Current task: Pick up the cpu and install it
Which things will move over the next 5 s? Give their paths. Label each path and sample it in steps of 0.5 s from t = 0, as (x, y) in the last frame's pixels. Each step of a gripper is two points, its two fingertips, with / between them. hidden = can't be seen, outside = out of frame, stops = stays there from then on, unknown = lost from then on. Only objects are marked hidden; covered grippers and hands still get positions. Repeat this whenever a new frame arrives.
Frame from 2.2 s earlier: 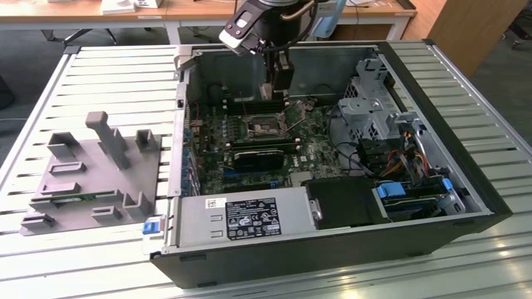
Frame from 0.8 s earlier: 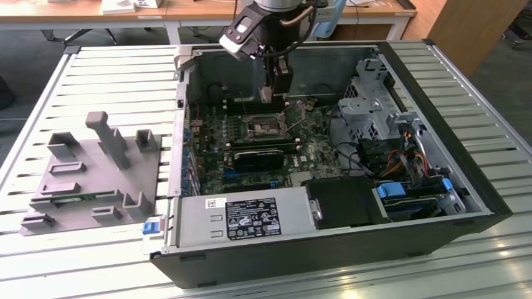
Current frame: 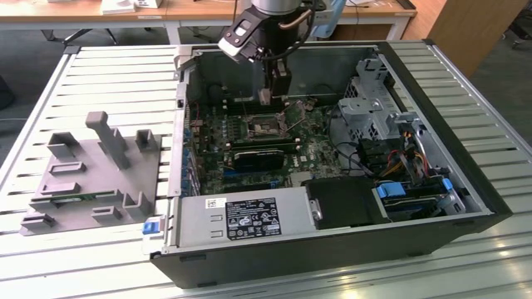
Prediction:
square silver CPU: (270, 96) (270, 99) (269, 102) (269, 104) (269, 106) (268, 108) (267, 110) (267, 113) stops
gripper: (275, 111)/(270, 97) (274, 114)/(270, 100) (274, 117)/(270, 102) (274, 119)/(269, 105) (274, 122)/(270, 107) (272, 124)/(268, 109) (271, 126)/(267, 112) stops

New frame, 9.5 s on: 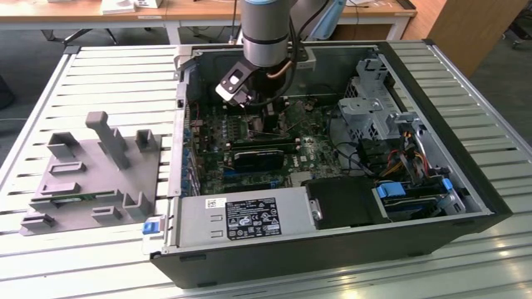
gripper: (267, 139)/(264, 125) (267, 140)/(264, 126) (267, 140)/(264, 126) (267, 140)/(264, 126) (267, 141)/(264, 125) (267, 140)/(264, 124) (268, 139)/(264, 123) (267, 135)/(265, 125) (266, 131)/(265, 128) stops

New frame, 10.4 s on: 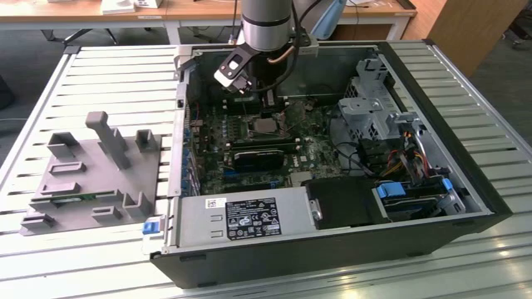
gripper: (266, 123)/(266, 123) (266, 123)/(266, 123) (266, 123)/(266, 122) (266, 122)/(266, 122) (266, 122)/(266, 122) (266, 121)/(266, 121) (266, 121)/(266, 121) (266, 119)/(266, 119) (266, 117)/(266, 116) stops

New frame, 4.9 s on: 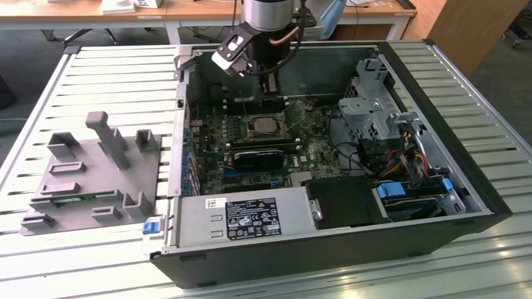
gripper: (267, 112)/(267, 112) (268, 113)/(268, 113) (275, 113)/(275, 112) (278, 112)/(278, 112) (278, 112)/(278, 112) (280, 111)/(280, 111) (285, 111)/(285, 110) (289, 110)/(289, 110) (291, 110)/(291, 109) (297, 109)/(297, 109) (300, 110)/(300, 110)

